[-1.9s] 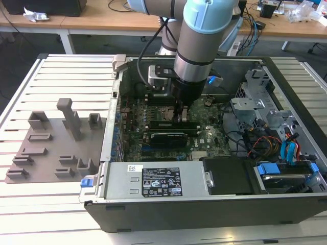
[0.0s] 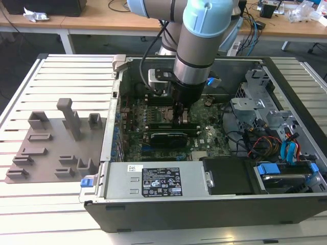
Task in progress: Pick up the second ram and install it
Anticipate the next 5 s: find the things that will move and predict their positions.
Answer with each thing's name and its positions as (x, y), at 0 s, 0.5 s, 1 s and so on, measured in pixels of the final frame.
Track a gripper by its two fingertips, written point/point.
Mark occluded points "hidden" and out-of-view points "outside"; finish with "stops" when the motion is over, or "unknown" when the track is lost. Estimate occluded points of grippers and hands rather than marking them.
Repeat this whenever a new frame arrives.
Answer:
gripper: (175, 126)/(175, 127) (175, 123)/(176, 128) (176, 114)/(176, 115) (177, 112)/(177, 113) (177, 112)/(177, 112) (189, 116)/(189, 116) (190, 120)/(190, 121) (190, 122)/(190, 122) (188, 118)/(188, 118) (173, 120)/(173, 121) (158, 122)/(158, 122)

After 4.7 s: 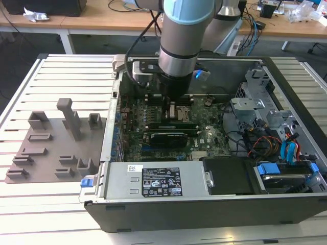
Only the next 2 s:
gripper: (165, 121)/(165, 121) (155, 122)/(155, 123) (153, 123)/(153, 124) (158, 121)/(158, 121) (169, 120)/(169, 121)

